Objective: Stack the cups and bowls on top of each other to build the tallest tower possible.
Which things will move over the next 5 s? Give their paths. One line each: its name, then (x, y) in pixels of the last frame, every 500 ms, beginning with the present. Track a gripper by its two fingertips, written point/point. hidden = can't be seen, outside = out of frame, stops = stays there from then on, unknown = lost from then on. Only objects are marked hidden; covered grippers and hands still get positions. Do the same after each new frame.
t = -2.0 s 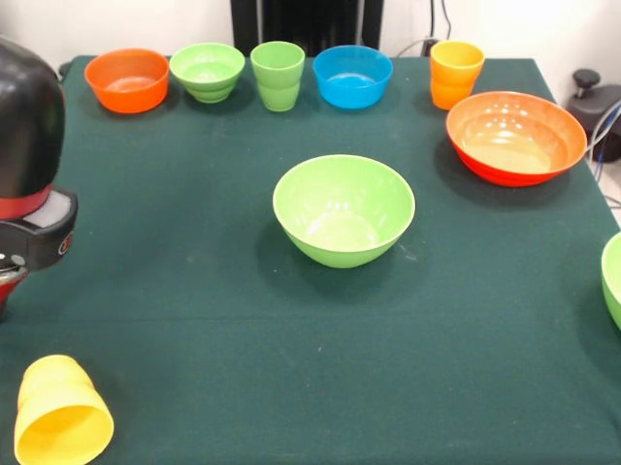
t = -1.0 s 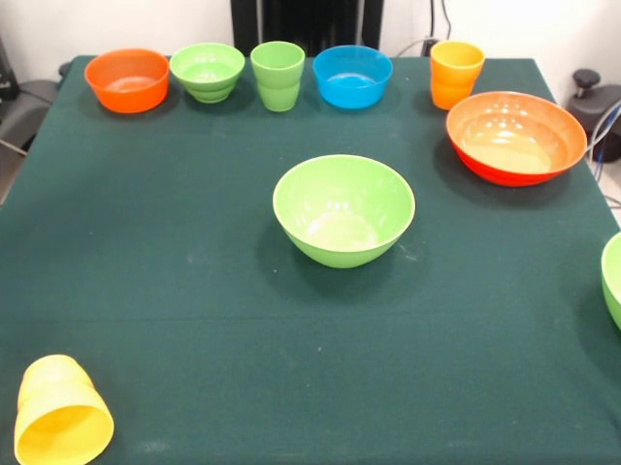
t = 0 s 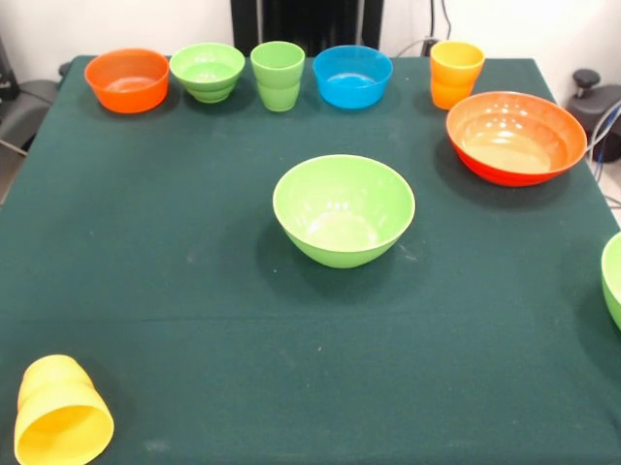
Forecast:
robot gripper: outside outside outside outside (46, 255)/(52, 240) (54, 283)/(61, 267) (67, 333)/(76, 309) (102, 352)/(111, 326) (133, 357)/(140, 328) (113, 368)/(121, 338) (91, 387)/(101, 356)

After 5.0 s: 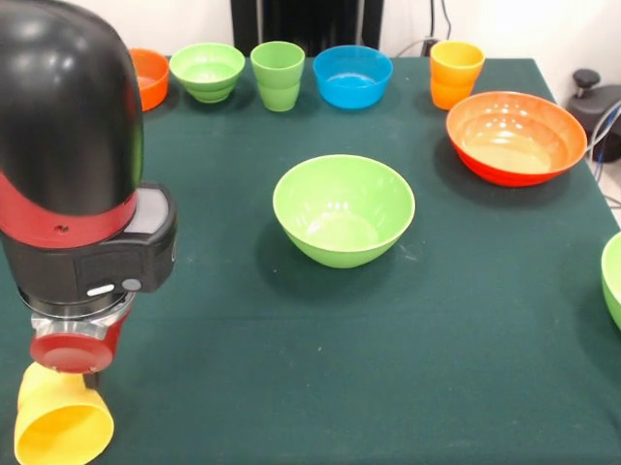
robot gripper: (91, 387)/(101, 356) (108, 410)/(116, 374) (145, 415)/(151, 376) (132, 395)/(138, 355) (43, 344)/(52, 304) (5, 314)/(7, 278) (46, 316)/(27, 289) (96, 319)/(42, 300) (115, 321)/(64, 305) (117, 326)/(65, 310) (109, 334)/(54, 318)

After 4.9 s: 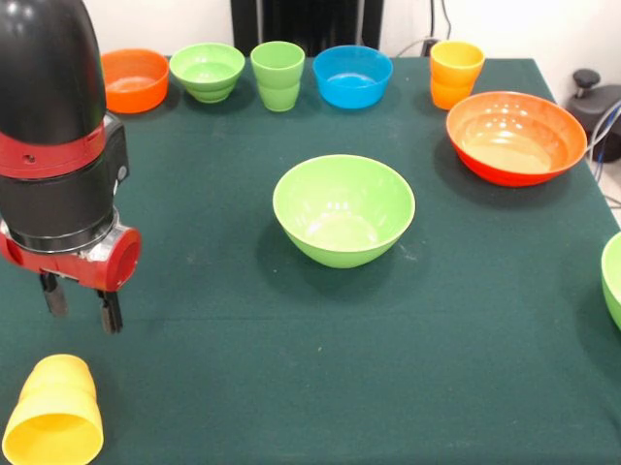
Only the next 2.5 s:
yellow plastic cup: (54, 414) (54, 414) (55, 414) (56, 422) (37, 435) (22, 428)
robot gripper: (113, 331)/(58, 315) (94, 345)/(35, 332) (87, 366)/(23, 358) (87, 393)/(20, 391) (65, 405)/(0, 407) (49, 393)/(0, 399)

